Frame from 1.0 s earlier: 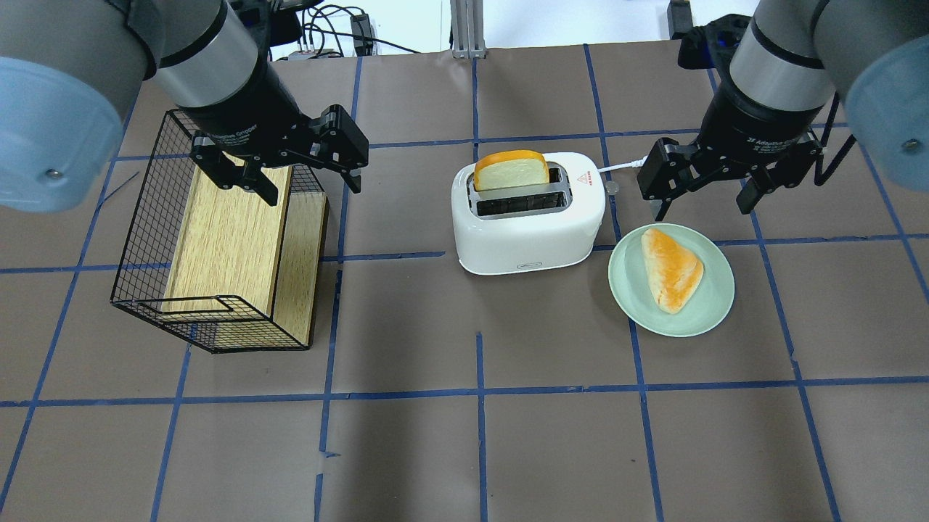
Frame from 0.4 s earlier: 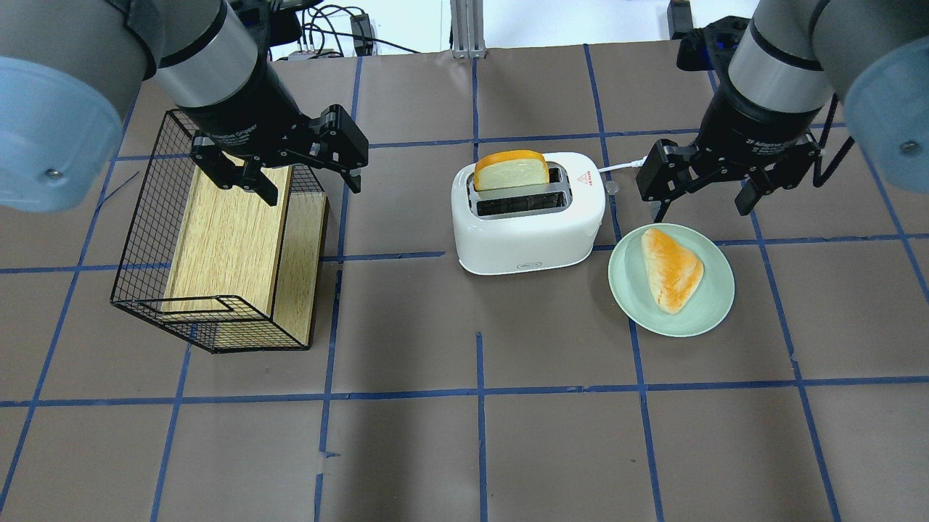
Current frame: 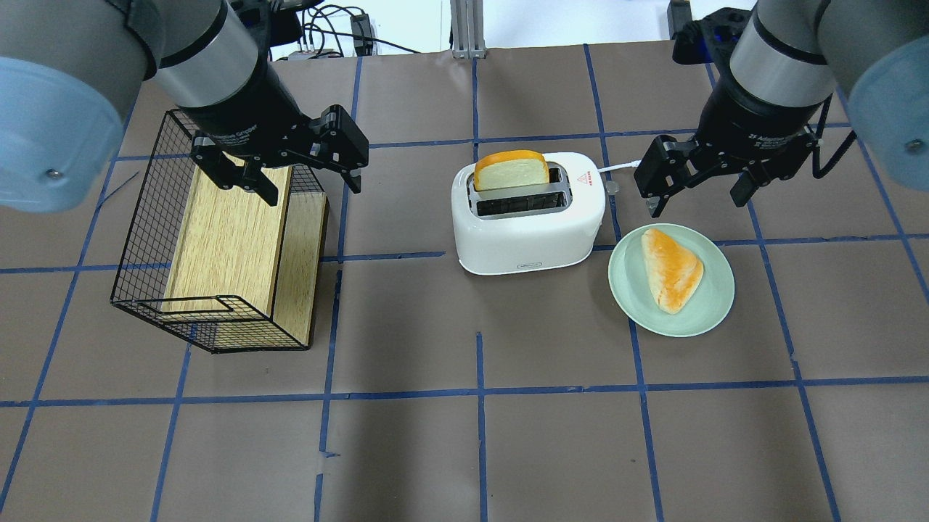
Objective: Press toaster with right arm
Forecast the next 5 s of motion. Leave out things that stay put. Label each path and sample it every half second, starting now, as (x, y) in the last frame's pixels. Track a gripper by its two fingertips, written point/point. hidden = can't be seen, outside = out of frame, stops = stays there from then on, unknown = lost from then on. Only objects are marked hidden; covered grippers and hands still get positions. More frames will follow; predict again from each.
right gripper: (655, 215)/(737, 204) (661, 212)/(696, 185) (661, 201)/(676, 194) (659, 214)/(677, 215) (648, 220)/(663, 221) (639, 220)/(652, 222) (632, 222)/(645, 223) (628, 225)/(641, 225) stops

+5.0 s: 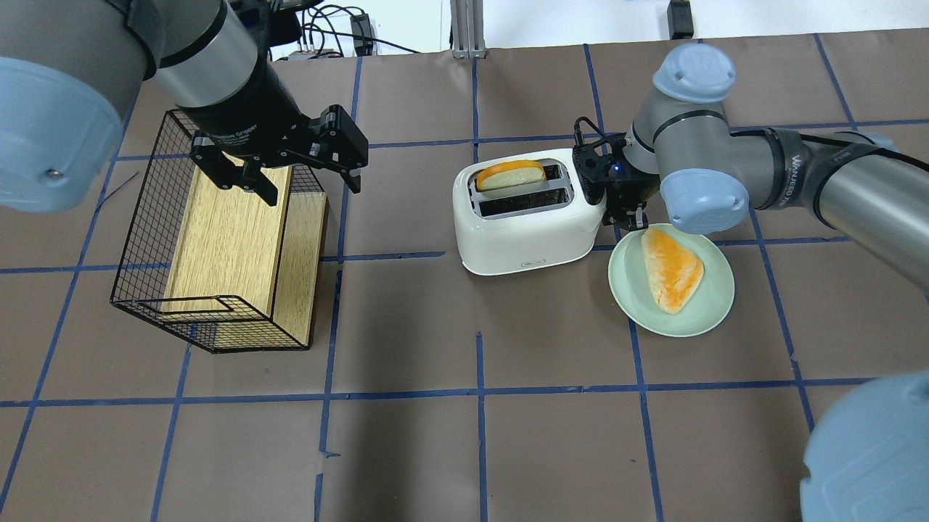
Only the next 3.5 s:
right gripper: (624, 228)/(637, 228) (622, 232)/(635, 232) (634, 220)/(647, 218) (649, 207)/(662, 202) (660, 197)/(675, 187) (654, 209)/(695, 179) (658, 216)/(730, 188) (656, 213)/(733, 191)

